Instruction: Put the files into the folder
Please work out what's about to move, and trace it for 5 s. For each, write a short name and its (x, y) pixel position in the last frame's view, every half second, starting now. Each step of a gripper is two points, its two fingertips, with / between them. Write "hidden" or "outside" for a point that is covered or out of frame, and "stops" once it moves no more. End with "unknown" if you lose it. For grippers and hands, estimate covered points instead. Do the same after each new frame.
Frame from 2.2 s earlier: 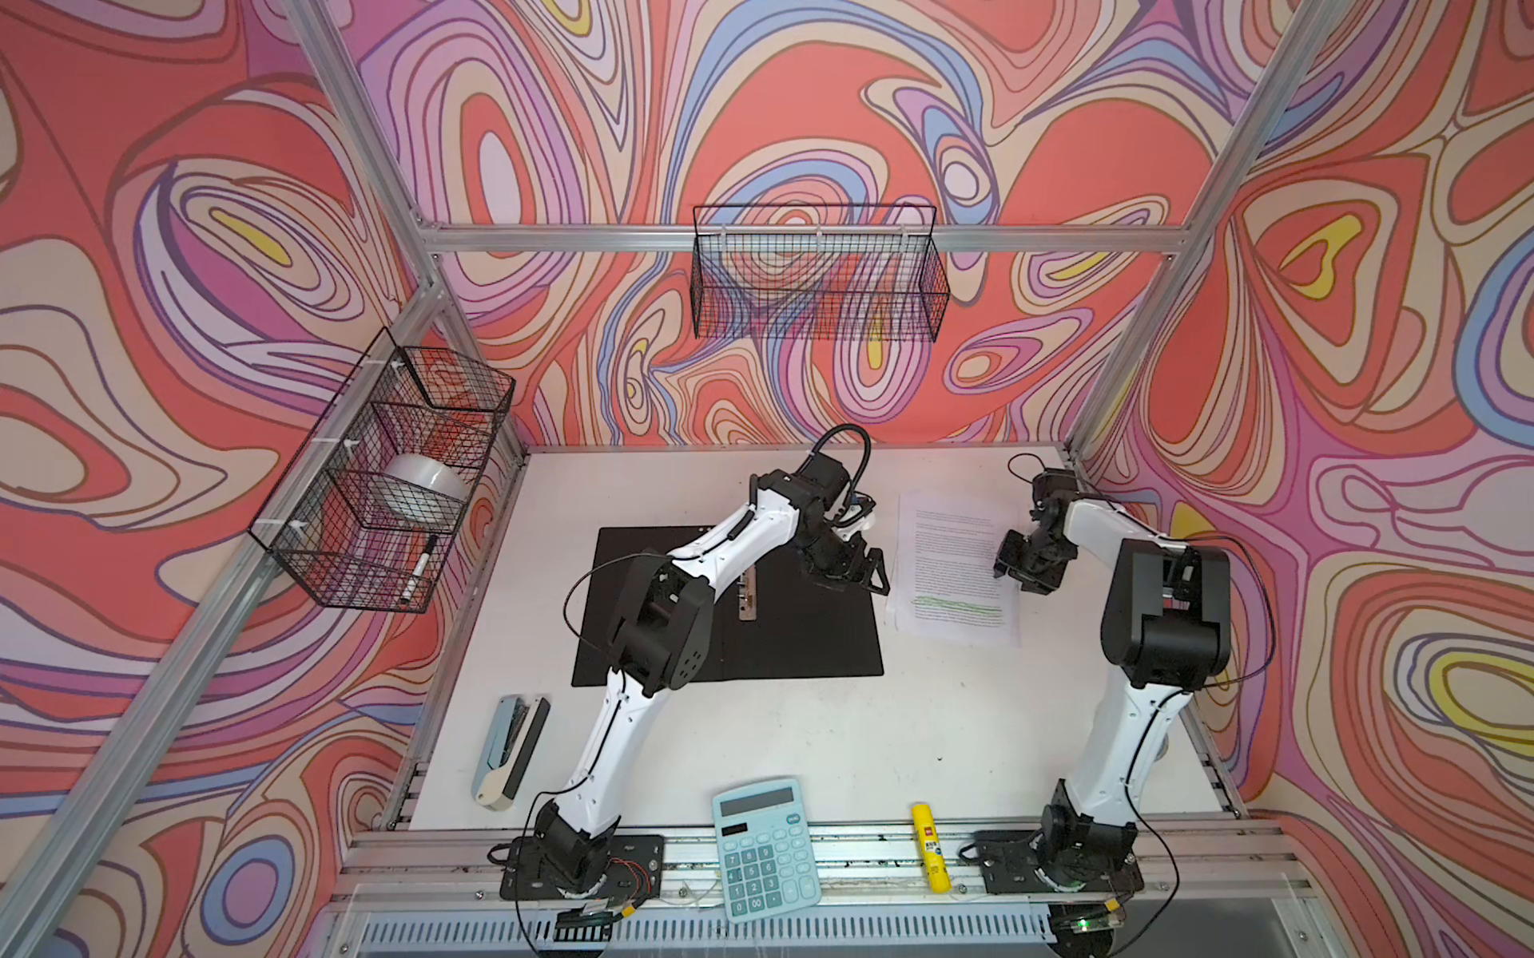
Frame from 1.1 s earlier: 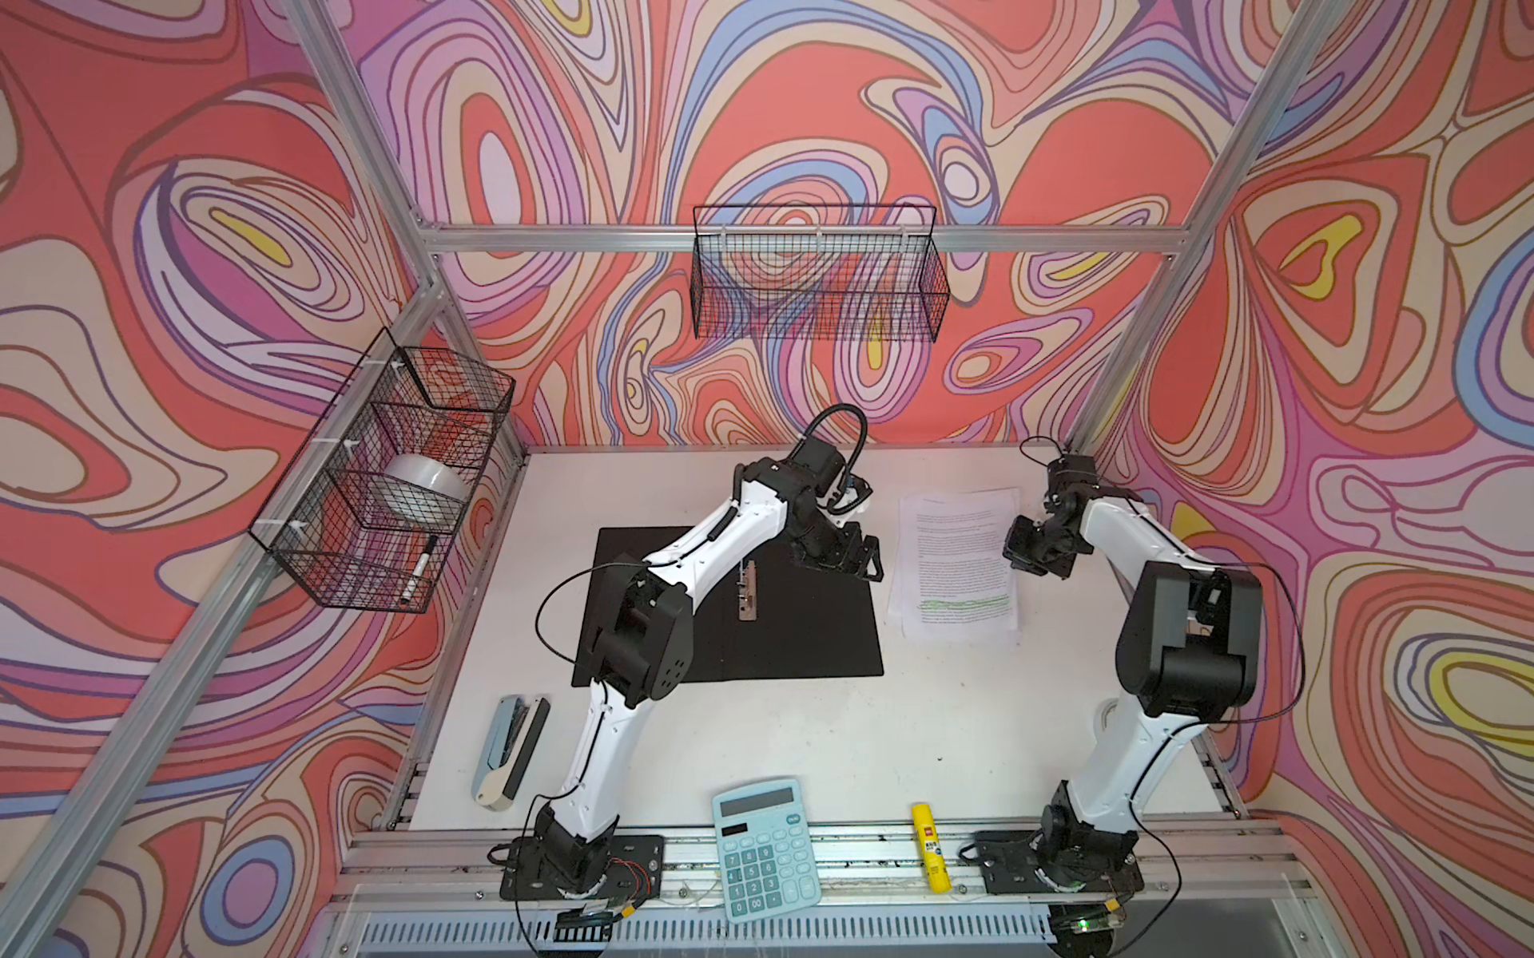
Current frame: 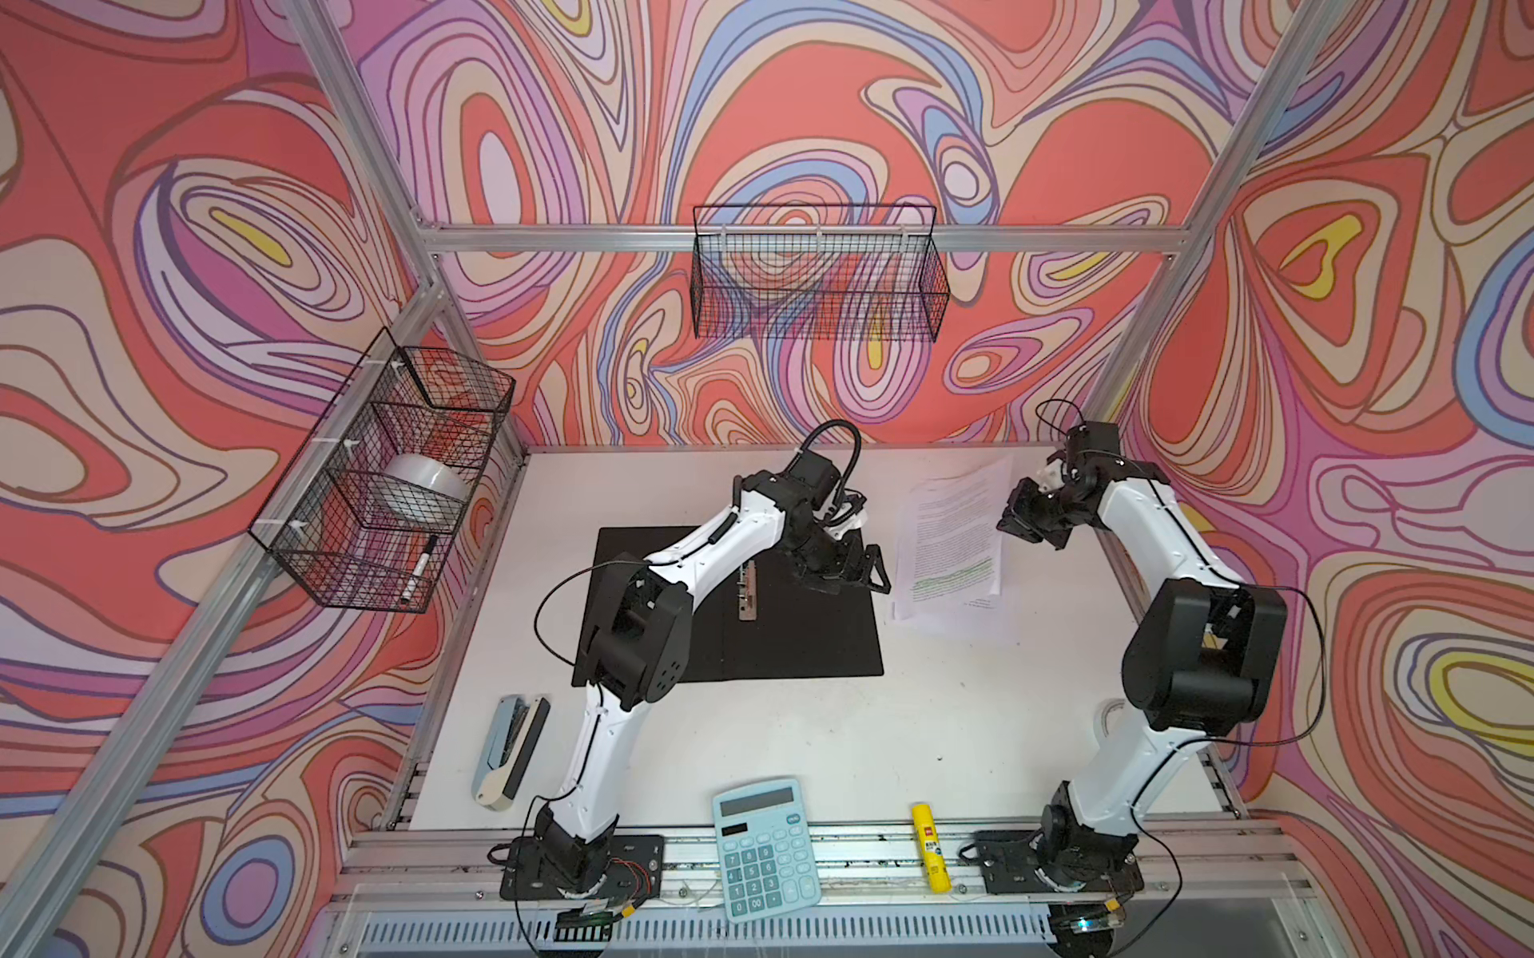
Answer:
printed sheet with green highlight: (956, 534) (944, 529) (938, 541) (931, 553) (935, 568) (936, 573) (935, 572) (936, 574) (937, 577) (887, 558) (847, 563)
robot's left gripper: (840, 591)/(887, 590) (846, 609)/(890, 598) (859, 619)/(898, 599) (862, 615)/(901, 595) (872, 632)/(911, 614) (865, 652)/(904, 632) (882, 657)/(914, 635) (892, 648)/(907, 638) (902, 639)/(903, 639) (888, 601)/(888, 601) (824, 622)/(825, 622)
robot's right gripper: (1000, 526)/(1001, 526) (986, 511)/(986, 511) (980, 500)/(980, 501) (981, 542)/(982, 543) (991, 578)/(992, 579) (984, 577)/(984, 577) (985, 576)/(986, 577) (987, 583)/(988, 584) (984, 584)/(1000, 599) (995, 571)/(1014, 586) (993, 558)/(1012, 571)

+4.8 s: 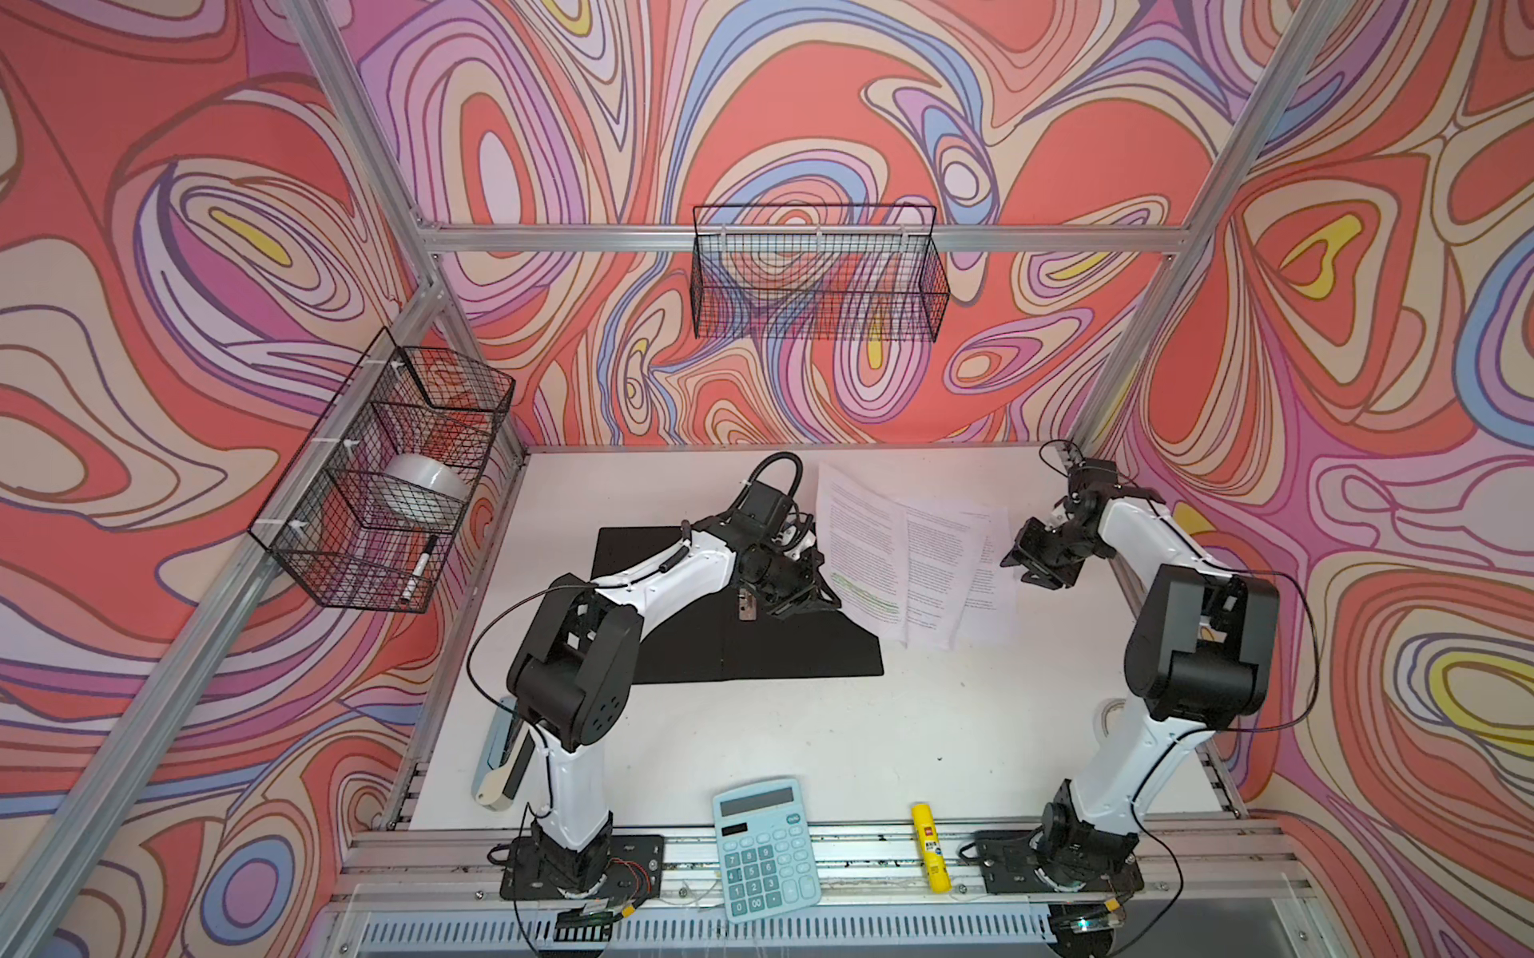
printed sheet with green highlight: (860, 548) (831, 580) (822, 585) stops
robot's left gripper: (839, 607)/(840, 606) (797, 639)/(798, 638) (779, 644)/(780, 643) (753, 658)/(795, 635) (753, 624)/(792, 607) (752, 535)/(798, 526) (731, 556)/(778, 547) stops
robot's right gripper: (1003, 564)/(1023, 579) (940, 562)/(958, 572) (916, 579)/(934, 589) (925, 585)/(944, 593) (942, 588)/(962, 594) (903, 591)/(923, 596) (879, 607)/(901, 612) (871, 617)/(893, 621) (863, 621)/(885, 623) (856, 625)/(878, 626) (856, 614)/(880, 614)

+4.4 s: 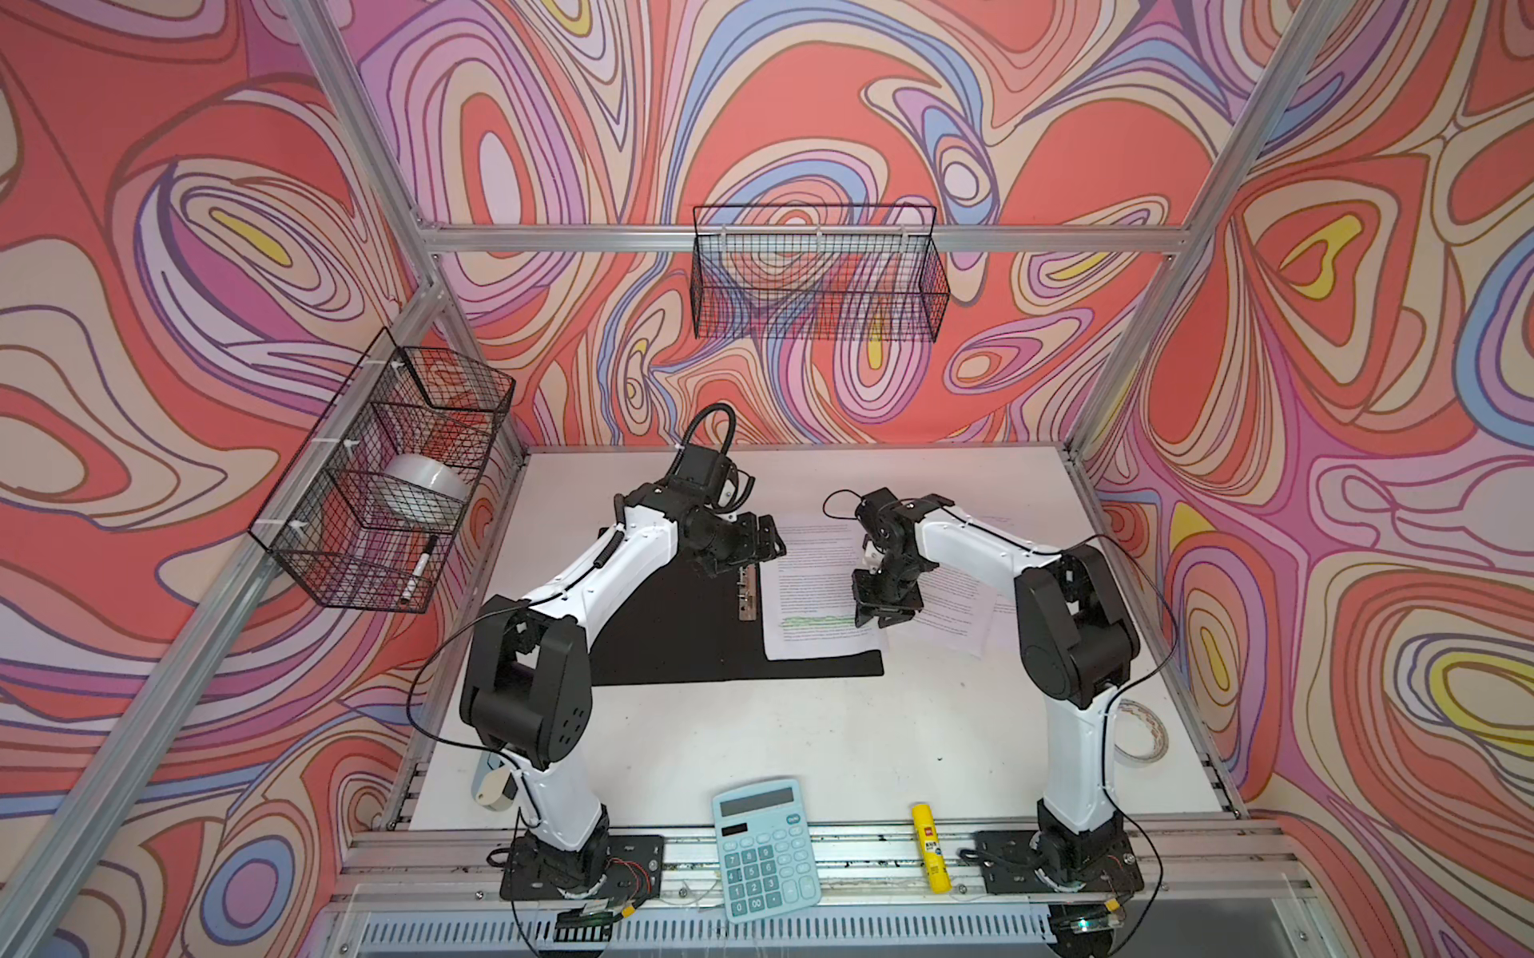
robot's right gripper: (857, 624)/(878, 626) (856, 621)/(879, 621) (855, 605)/(879, 604) (852, 602)/(875, 602) (851, 606)/(873, 604) (850, 609)/(872, 605) (843, 612)/(866, 607) (841, 545)/(866, 543) (866, 524)/(887, 527) (847, 516)/(866, 520) (835, 511)/(852, 515)

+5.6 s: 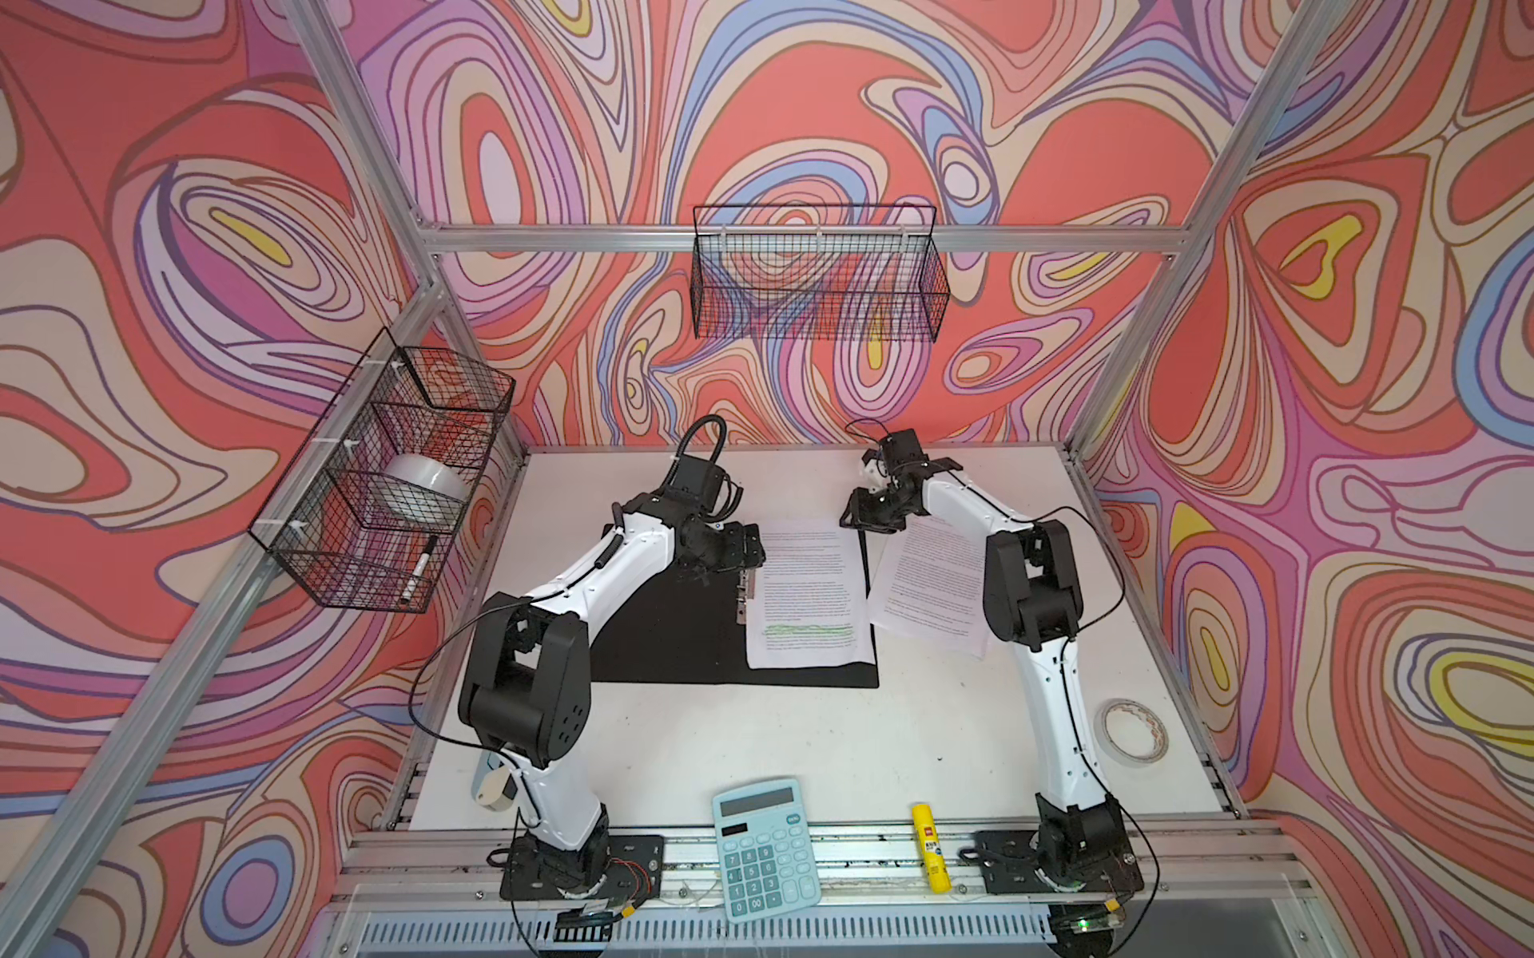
robot's left gripper: (711, 568)/(761, 557) (704, 572)/(755, 561) (705, 573)/(755, 562) (705, 575)/(755, 564) (705, 575)/(755, 564) (712, 573)/(760, 562) (750, 556)/(796, 548) (766, 564)/(812, 558) stops
robot's right gripper: (843, 522)/(860, 525) (840, 487)/(858, 489) (833, 504)/(849, 506) (835, 515)/(851, 516) (840, 524)/(854, 524) (846, 520)/(865, 519) (939, 522)/(971, 527) (957, 621)/(992, 631) (958, 628)/(992, 641) (959, 644)/(990, 656) (976, 650)/(980, 651)

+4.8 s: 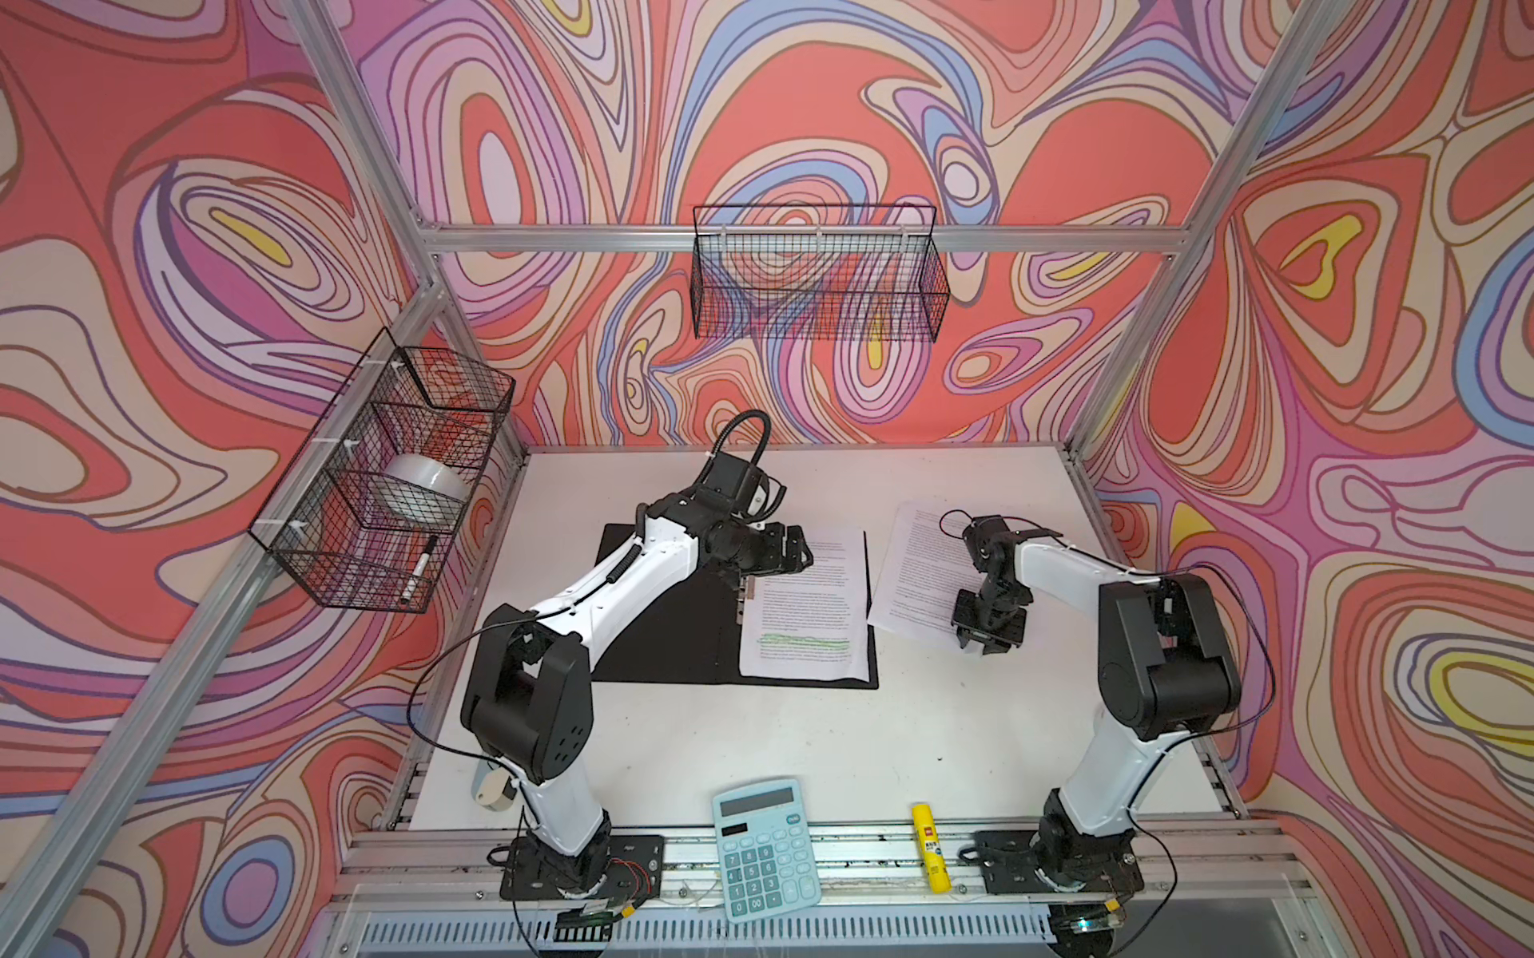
plain printed sheet: (940, 575) (956, 572) (939, 541) (921, 510) (881, 506) (823, 546) (834, 584) (829, 593) (820, 591) stops
robot's left gripper: (762, 567)/(810, 561) (759, 564)/(807, 558) (747, 546)/(796, 540) (738, 540)/(787, 532) (708, 517)/(757, 505) (692, 510)/(742, 496) (694, 515)/(743, 500) (695, 516)/(743, 500) (698, 520)/(746, 504) (711, 533)/(755, 518) (785, 585)/(825, 578)
robot's right gripper: (965, 645)/(983, 652) (974, 630)/(975, 631) (954, 550)/(955, 550) (928, 495)/(929, 495) (855, 497)/(856, 497) (827, 545)/(828, 546) (847, 616)/(847, 617) (852, 647)/(865, 653) (863, 631)/(890, 639) (873, 602)/(894, 616) (869, 593)/(886, 608)

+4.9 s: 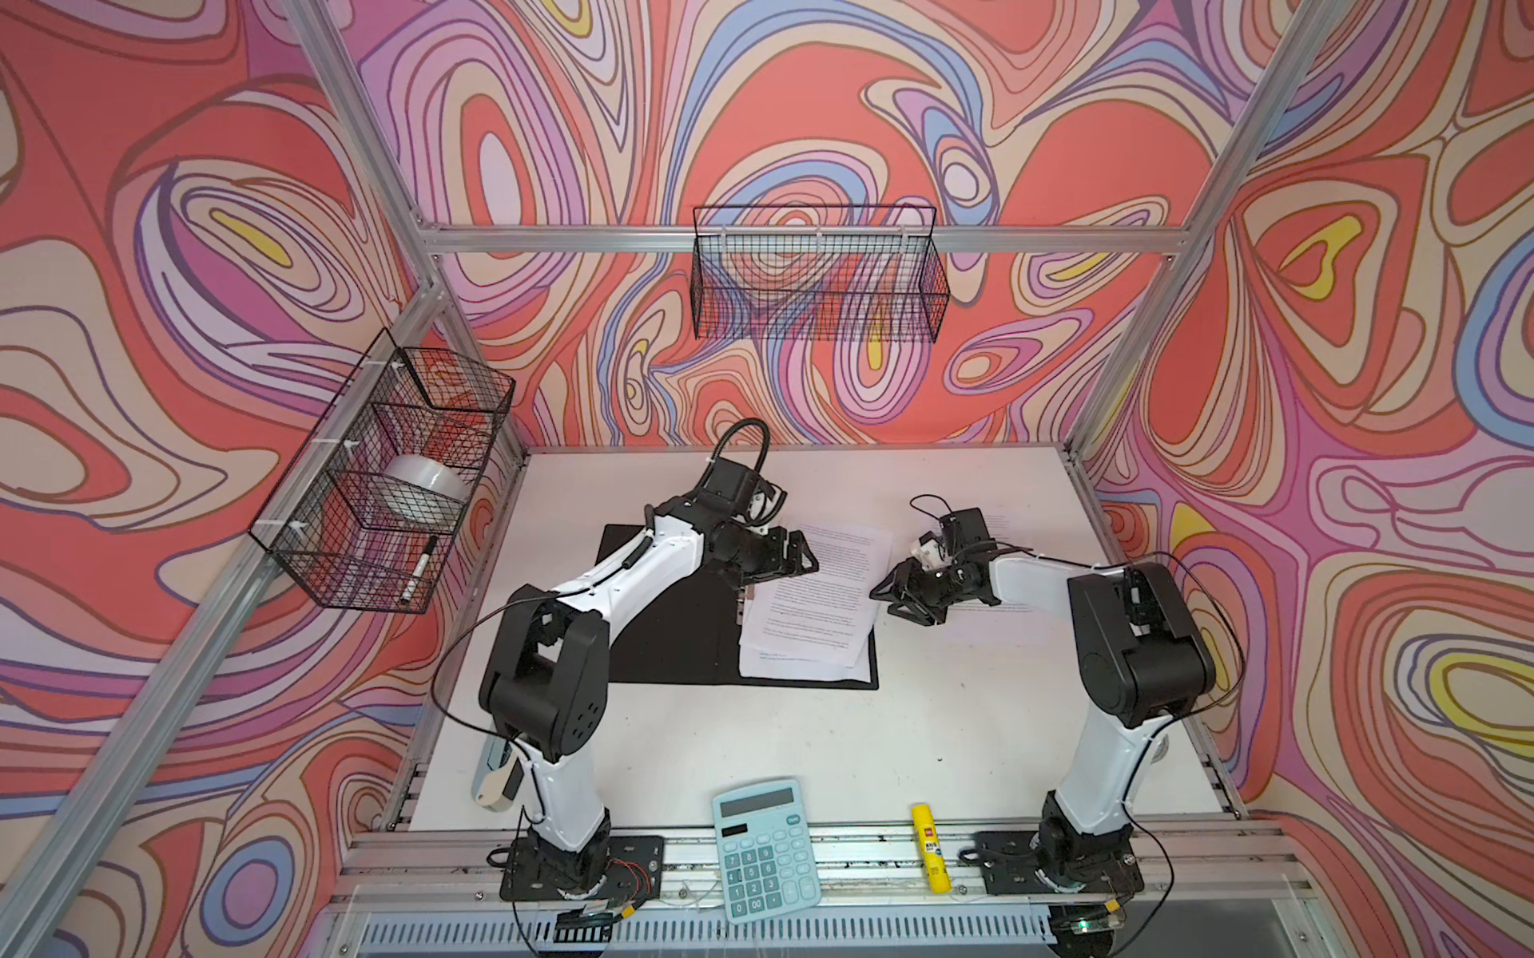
robot's left gripper: (774, 574)/(814, 566) (796, 600)/(834, 594) (798, 607)/(836, 603) (798, 605)/(836, 601) (800, 604)/(836, 600) (787, 571)/(826, 579) (755, 636)/(773, 684) (791, 626)/(802, 686) (799, 629)/(806, 687) (805, 611)/(814, 648) (808, 631)/(809, 634)
robot's right gripper: (871, 594)/(888, 609) (867, 585)/(880, 600) (862, 575)/(872, 590) (858, 573)/(863, 584) (857, 574)/(860, 586) (857, 570)/(859, 576) (856, 567)/(857, 571) (855, 571)/(856, 574) stops

